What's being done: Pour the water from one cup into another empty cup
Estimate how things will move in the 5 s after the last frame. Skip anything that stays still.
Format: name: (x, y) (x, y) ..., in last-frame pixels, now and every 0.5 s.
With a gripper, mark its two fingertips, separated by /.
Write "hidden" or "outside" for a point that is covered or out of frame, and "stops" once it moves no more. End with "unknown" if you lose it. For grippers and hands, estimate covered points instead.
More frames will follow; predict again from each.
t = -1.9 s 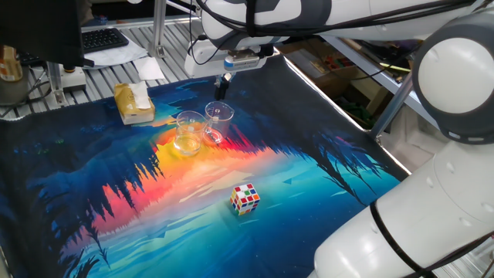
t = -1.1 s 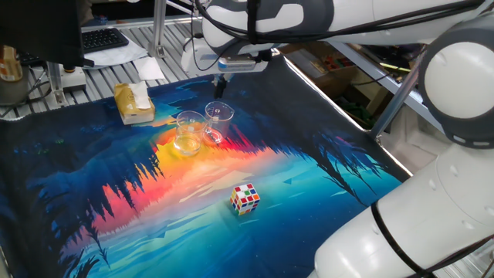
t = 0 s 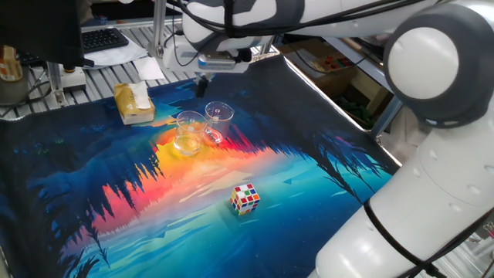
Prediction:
gripper: (199, 96)/(199, 96) (196, 95)/(196, 95) (196, 95)/(196, 95) (196, 95)/(196, 95) (195, 95)/(195, 95) (196, 95)/(196, 95) (196, 95)/(196, 95) (191, 99)/(191, 99) (185, 105)/(185, 105) (179, 111)/(179, 111) (177, 115)/(177, 115)

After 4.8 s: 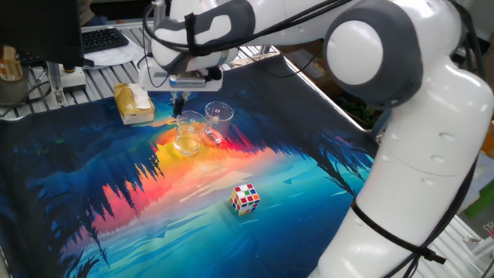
gripper: (177, 114)/(177, 114) (177, 117)/(177, 117) (177, 122)/(177, 122) (178, 122)/(178, 122) (178, 122)/(178, 122) (178, 122)/(178, 122) (178, 122)/(178, 122) (193, 121)/(164, 124) (190, 127)/(162, 131) (189, 130)/(162, 134) (190, 132)/(163, 136)

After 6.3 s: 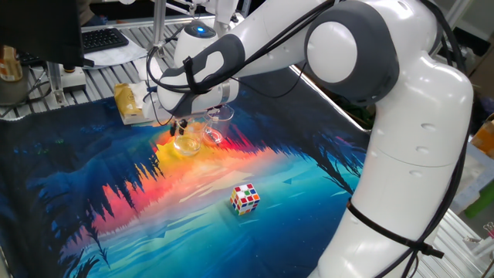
clear glass beaker with water: (189, 134) (188, 135) (188, 135) (190, 133) (193, 126) (194, 121) (195, 116) (195, 113) (195, 111) stops
gripper: (190, 132)/(162, 136) (190, 132)/(162, 136) (182, 133)/(170, 135) (178, 132)/(177, 132) (181, 126)/(180, 126) (181, 124)/(181, 124) (182, 112)/(181, 112) (180, 108)/(180, 108) (180, 107)/(179, 107) stops

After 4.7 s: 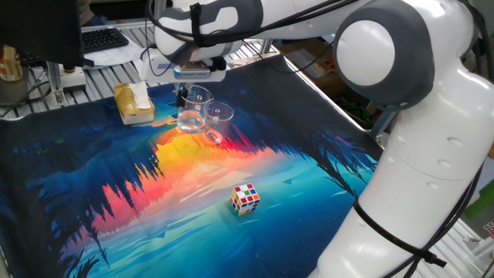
gripper: (180, 106)/(180, 106) (182, 104)/(181, 104) (183, 104)/(182, 104) (185, 103)/(185, 103) (187, 101)/(186, 101) stops

